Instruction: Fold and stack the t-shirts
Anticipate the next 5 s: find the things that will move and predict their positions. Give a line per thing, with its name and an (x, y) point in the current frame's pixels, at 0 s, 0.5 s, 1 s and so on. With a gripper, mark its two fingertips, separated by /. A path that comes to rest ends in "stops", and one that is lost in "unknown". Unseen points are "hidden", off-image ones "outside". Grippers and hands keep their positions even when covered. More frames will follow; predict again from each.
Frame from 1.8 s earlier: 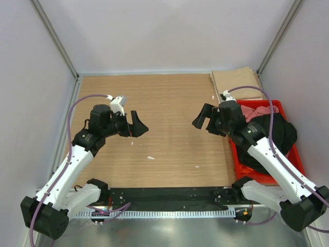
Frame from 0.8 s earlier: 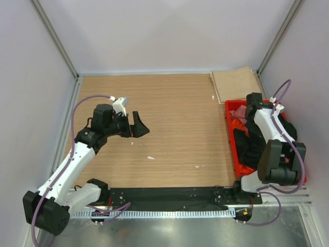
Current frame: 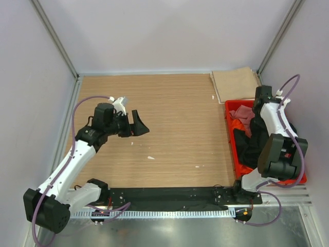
black t-shirt: (264, 142) (234, 76) (167, 125) (163, 133) (163, 133) (160, 131) (162, 132) (167, 136) stops
robot's left gripper: (136, 130)/(149, 129) (116, 108)/(131, 102) (111, 130)/(126, 122) (124, 140)/(135, 132) (134, 144)/(141, 138) (139, 139)/(139, 139) (129, 143)/(129, 143) (125, 147)/(134, 142) (131, 151)/(140, 146) (138, 146)/(150, 144) (145, 136)/(146, 136)
robot's right gripper: (267, 129)/(267, 129) (220, 64)/(220, 64) (185, 142)/(185, 142) (186, 139)/(192, 139) (162, 140)/(171, 137) (171, 134)/(171, 134) (201, 140)/(201, 140) (190, 134)/(196, 135) (170, 135)/(178, 133) (183, 129)/(183, 129) (200, 134)/(200, 134)

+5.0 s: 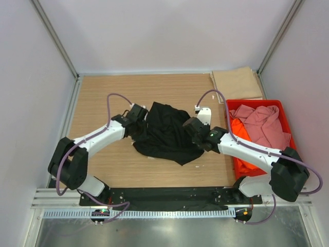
robot's left gripper: (146, 139)/(146, 139) (118, 124)/(118, 124) (112, 150)/(121, 143) (113, 158)/(118, 152) (107, 161)/(111, 154) (109, 163)/(111, 158) (111, 157)/(112, 155) (108, 151)/(108, 151) (107, 150)/(107, 150) stops
robot's right gripper: (199, 135)/(199, 135) (216, 121)/(216, 121) (215, 153)/(215, 153) (214, 153)/(214, 153) (213, 153)/(213, 153) (213, 153)/(213, 153) (211, 150)/(218, 153) (213, 156)/(220, 161) (211, 143)/(217, 149) (212, 142)/(216, 147) (211, 148)/(215, 152)

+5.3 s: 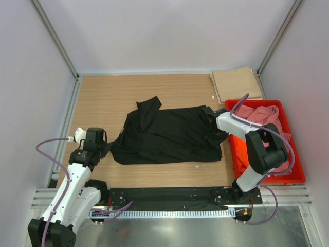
black t-shirt: (166, 135) (156, 113) (158, 112) (165, 135) (164, 136) (163, 134) (161, 125) (161, 124) (161, 124) (163, 123) (164, 123)
robot's left gripper: (107, 146)/(107, 146) (85, 74)/(85, 74) (91, 113)/(91, 113) (112, 161)/(116, 155) (113, 152)/(116, 148) (113, 139)/(117, 136) (115, 118)/(119, 114) (105, 145)/(108, 140) (107, 158)/(109, 153) (108, 161)/(109, 156) (105, 150)/(105, 150)
robot's right gripper: (214, 147)/(214, 147) (221, 71)/(221, 71) (222, 125)/(222, 125) (219, 156)/(219, 156) (215, 152)/(215, 152) (212, 144)/(212, 144) (209, 133)/(209, 133) (208, 134)/(208, 134) (208, 137)/(208, 137) stops

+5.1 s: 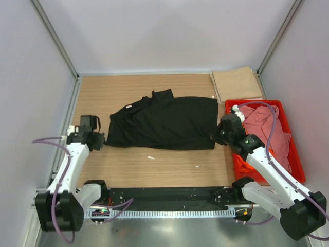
black t-shirt: (164, 122) (150, 117) (153, 122) (147, 86) (147, 87) (156, 121) (153, 121) (145, 119) (135, 132) (142, 112) (145, 101)
robot's left gripper: (102, 142)/(102, 142) (72, 115)/(72, 115) (83, 86)/(83, 86) (61, 26)/(61, 26) (86, 101)/(86, 101) (99, 151)/(99, 150) (95, 148)/(95, 148) (47, 95)/(47, 95) (36, 79)/(36, 79) (64, 30)/(64, 30) (60, 37)/(60, 37)
robot's right gripper: (210, 134)/(210, 134) (225, 114)/(225, 114) (203, 78)/(203, 78) (210, 31)/(210, 31) (211, 102)/(211, 102) (215, 152)/(215, 152) (215, 144)/(215, 144) (243, 86)/(243, 86) (245, 82)/(245, 82) (209, 49)/(209, 49) (214, 51)/(214, 51)

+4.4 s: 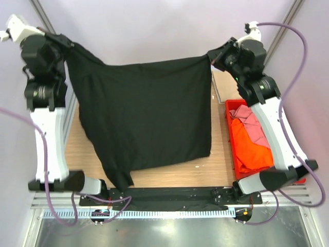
black t-shirt: (141, 113) (144, 102) (147, 91) (156, 121) (156, 124) (156, 124) (156, 122) stops
robot's left gripper: (62, 34)/(62, 34) (59, 31)/(59, 31) (80, 93)/(80, 92) (95, 139)/(95, 139) (99, 141)/(99, 141) (107, 128)/(107, 128) (110, 124)/(110, 124) (110, 121)/(111, 121) (114, 121)/(114, 121) (112, 121)/(112, 121) (107, 121)/(111, 120)
robot's right gripper: (210, 52)/(210, 52) (214, 44)/(214, 44) (218, 98)/(218, 98) (216, 144)/(216, 144) (215, 149)/(215, 149) (212, 136)/(212, 136) (213, 131)/(213, 131) (214, 132)/(214, 132) (215, 134)/(215, 134) (215, 130)/(215, 130) (213, 123)/(217, 124)

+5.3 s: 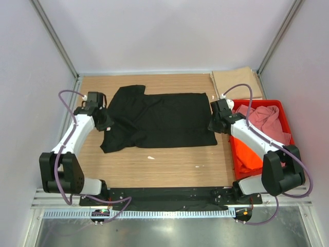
robot's left gripper: (108, 128)/(112, 126) (108, 143)/(110, 141) (101, 136)/(104, 135) (105, 122)/(111, 119) (108, 121)/(112, 118) (109, 126)/(112, 124) stops
robot's right gripper: (211, 128)/(213, 129) (208, 139)/(210, 139) (211, 141)/(212, 141) (203, 130)/(206, 131) (141, 111)/(150, 109) (131, 117)/(138, 115) (130, 119)/(134, 117) (129, 117)/(132, 116) (128, 120)/(129, 120) (131, 119)/(131, 119) (135, 118)/(135, 118)

